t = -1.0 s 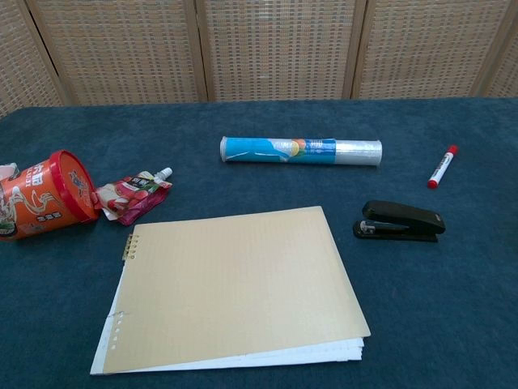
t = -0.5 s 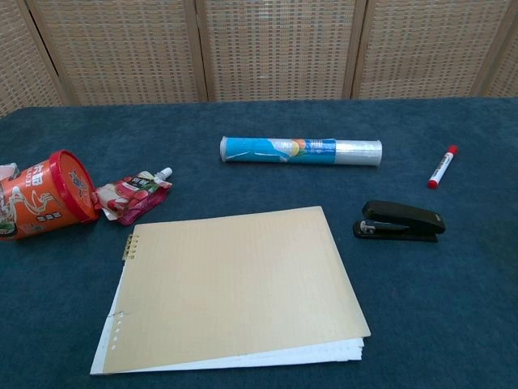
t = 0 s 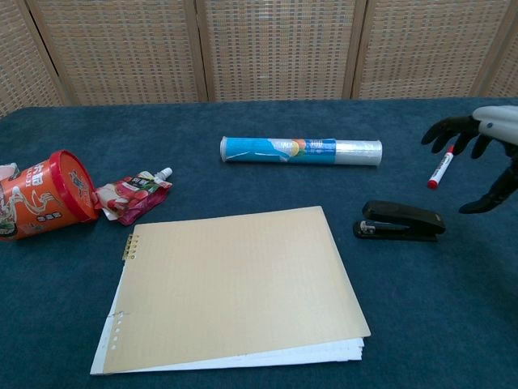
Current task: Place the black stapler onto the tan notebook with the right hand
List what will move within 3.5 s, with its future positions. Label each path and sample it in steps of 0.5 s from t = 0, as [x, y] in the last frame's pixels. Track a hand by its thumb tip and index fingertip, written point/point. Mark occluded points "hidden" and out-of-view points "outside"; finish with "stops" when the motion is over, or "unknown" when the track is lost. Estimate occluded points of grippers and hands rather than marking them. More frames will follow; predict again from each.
black stapler: [399, 221] [399, 221] [399, 221] [388, 202] [330, 165] [250, 221] [236, 264] [233, 272]
right robot hand: [461, 211]/[422, 143] [409, 237]/[383, 195] [390, 241]/[375, 207] [397, 216]/[364, 186] [321, 175]/[295, 154] [245, 237]/[211, 217] [242, 287]/[170, 222] [314, 235]/[229, 157]

